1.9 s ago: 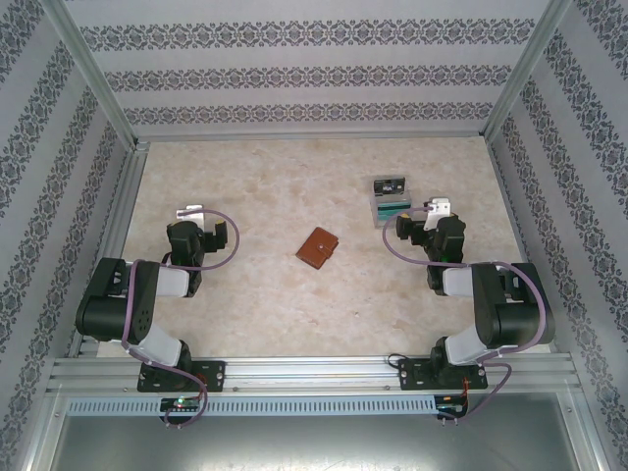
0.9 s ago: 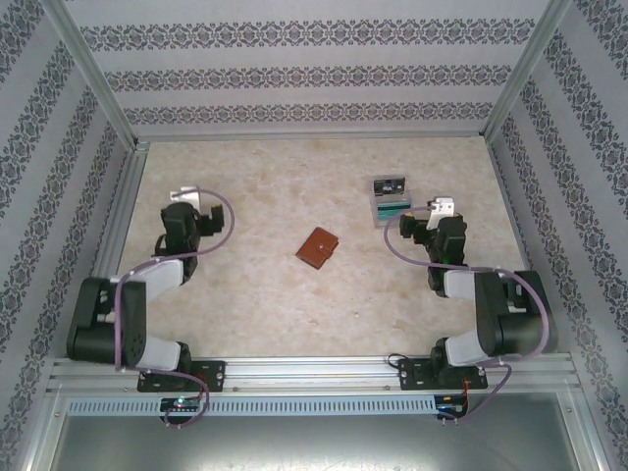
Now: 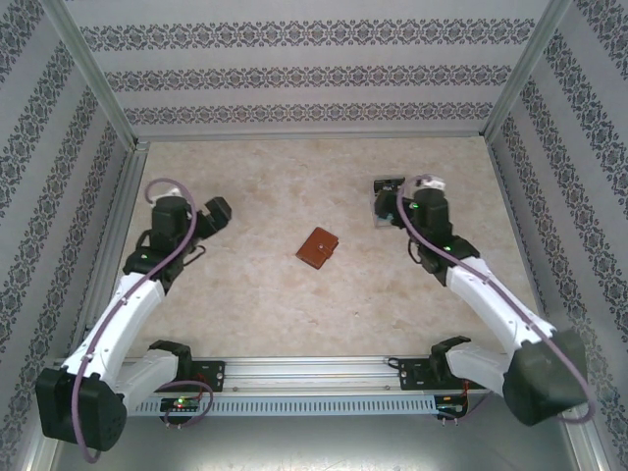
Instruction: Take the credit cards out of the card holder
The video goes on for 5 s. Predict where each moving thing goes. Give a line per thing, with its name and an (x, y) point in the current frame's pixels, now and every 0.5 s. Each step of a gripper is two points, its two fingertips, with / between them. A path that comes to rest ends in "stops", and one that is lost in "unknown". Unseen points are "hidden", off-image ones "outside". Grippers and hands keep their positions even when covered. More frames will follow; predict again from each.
brown leather card holder: (318, 247) (313, 250) (299, 256) (286, 263) (286, 263) (286, 263) (286, 263) (286, 263) (287, 261) (287, 261) (284, 266)
robot's left gripper: (196, 220)/(224, 203) (232, 246)/(262, 235) (227, 250)/(256, 239) (232, 261)/(261, 252) (218, 262)/(246, 249) (201, 269)/(228, 254) (200, 270)/(227, 255) (202, 272)/(229, 256) (202, 272)/(230, 256) (206, 273)/(233, 258) (254, 265)/(254, 265)
robot's right gripper: (383, 195)/(416, 204) (322, 223)/(356, 223) (303, 241)/(334, 241) (267, 253)/(297, 244) (270, 259)/(294, 247) (275, 262)/(290, 254) (277, 264)/(290, 257) (277, 264)/(291, 257) (282, 261)/(293, 256) (288, 257)/(288, 256) (286, 261)/(287, 261)

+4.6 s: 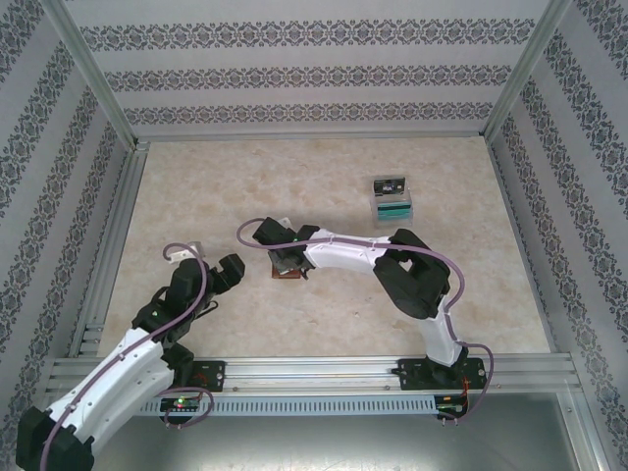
brown leather card holder: (286, 261) (284, 268) (280, 266) (280, 265) (281, 264) (274, 263) (284, 266) (294, 266) (285, 264) (282, 264) (273, 267)
robot's left gripper: (213, 272)/(238, 259) (260, 265)/(261, 265) (275, 268)/(276, 268) (274, 268)/(275, 268) (248, 261)/(268, 247) (225, 267)/(250, 253) (227, 269)/(252, 256) (234, 270)/(258, 259) (253, 264)/(264, 259) (267, 254)/(277, 250) (269, 253)/(275, 250)
robot's right gripper: (287, 256)/(288, 256) (284, 263)/(284, 262) (281, 262)/(281, 262) (287, 259)/(288, 259) (291, 255)/(291, 255) (273, 244)/(273, 244) (306, 257)/(307, 257) (295, 256)/(295, 256) (292, 250)/(292, 250) (290, 252)/(290, 252) (280, 247)/(281, 247)

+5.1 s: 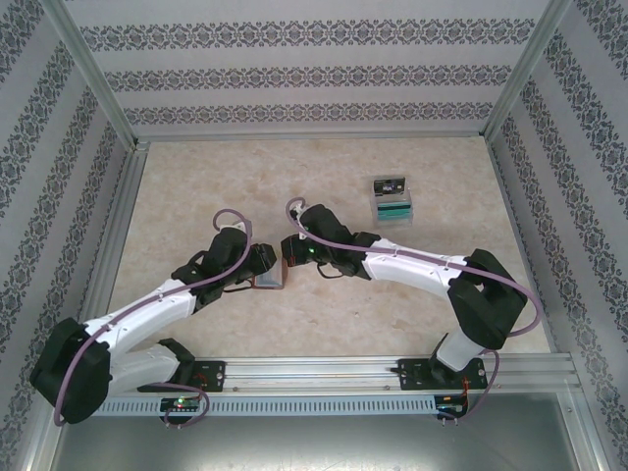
brown leather card holder: (271, 268) (276, 269) (281, 270) (286, 271) stops
robot's left gripper: (269, 254)/(275, 252) (267, 263)/(271, 261) (266, 266)/(271, 265) (263, 259)/(273, 255) (267, 267)/(275, 264) (270, 269)/(277, 266) (272, 269)/(279, 266) (293, 273)/(297, 272) (295, 275)/(299, 274) (284, 267)/(293, 265) (271, 265)/(281, 263)
robot's right gripper: (282, 248)/(282, 248) (300, 255)/(301, 255) (305, 267)/(313, 266) (305, 267)/(312, 266) (304, 267)/(311, 266) (304, 264)/(314, 262) (306, 258)/(316, 257) (309, 262)/(314, 262) stops

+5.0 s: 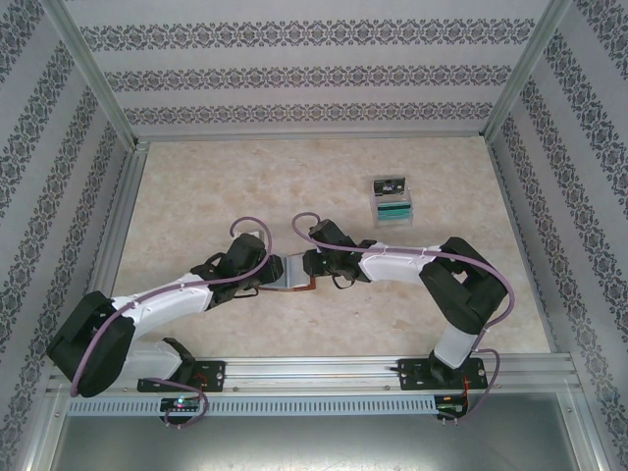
robot's left gripper: (271, 265)/(281, 263) (265, 271)/(275, 268) (270, 273)/(280, 271) (270, 274)/(292, 269) (274, 273)/(297, 268) (270, 271)/(294, 266) (267, 268)/(286, 266) (267, 269)/(273, 268) (269, 269)/(276, 267) (277, 269)/(284, 267) (285, 269)/(292, 267)
robot's right gripper: (306, 264)/(311, 263) (305, 264)/(311, 263) (305, 264)/(311, 264) (305, 264)/(311, 264) (305, 265)/(311, 265) (307, 265)/(316, 265) (309, 258)/(317, 257) (289, 262)/(294, 262) (290, 266)/(296, 266) (302, 263)/(305, 263) (306, 269)/(307, 269)

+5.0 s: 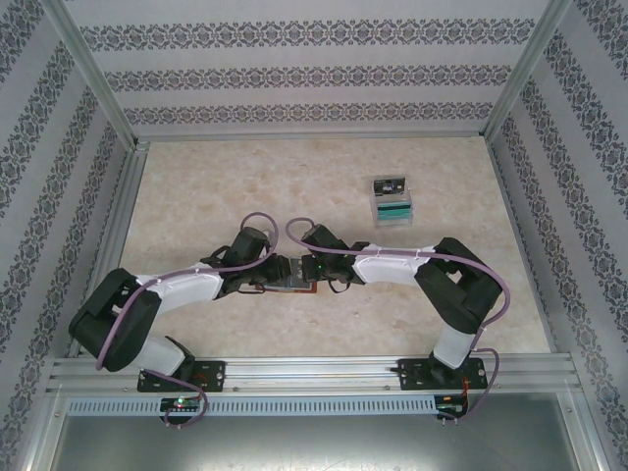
black credit card: (300, 274) (299, 273) (299, 272) (299, 272) (296, 271) (296, 272) (297, 273) (297, 272) (285, 270) (272, 266) (286, 248)
robot's left gripper: (285, 269)/(291, 267) (289, 270)/(295, 269) (292, 270)/(295, 269) (293, 269)/(293, 269) (289, 267)/(289, 267) (285, 270)/(291, 268) (288, 272)/(295, 269) (290, 272)/(291, 272) (280, 268)/(281, 268) (268, 265)/(268, 265) (268, 248)/(268, 248)
robot's right gripper: (306, 269)/(307, 269) (305, 268)/(306, 268) (304, 268)/(305, 268) (304, 268)/(305, 268) (305, 267)/(306, 267) (305, 267)/(306, 267) (305, 267)/(306, 267) (305, 267)/(306, 267) (305, 267)/(306, 267) (303, 266)/(309, 265) (321, 230)/(344, 229)

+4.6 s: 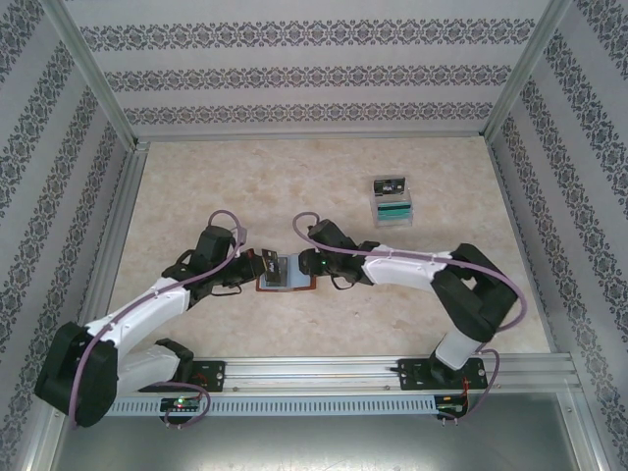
black credit card: (270, 265) (290, 244) (310, 223) (301, 226) (296, 231) (294, 231) (295, 231) (294, 234) (290, 237) (291, 236) (307, 225)
clear acrylic card stand: (391, 201) (391, 201) (391, 201) (391, 201) (391, 201) (389, 200) (388, 200) (370, 210) (350, 217) (336, 222) (336, 222)
robot's left gripper: (266, 264)/(266, 264) (274, 241)/(274, 241) (306, 223)/(307, 223) (297, 226)/(297, 226) (292, 230)/(293, 231) (290, 230)/(291, 231) (291, 231)/(291, 231) (290, 233)/(291, 233) (284, 238)/(285, 238) (287, 241)/(287, 241) (312, 222)/(312, 222)
robot's right gripper: (301, 262)/(311, 261) (333, 226)/(362, 226) (388, 205)/(419, 216) (391, 181)/(417, 196) (384, 175)/(407, 188) (385, 176)/(409, 190) (381, 175)/(402, 188) (363, 191)/(384, 203) (338, 208)/(361, 218) (336, 208)/(360, 217) (368, 198)/(394, 206)

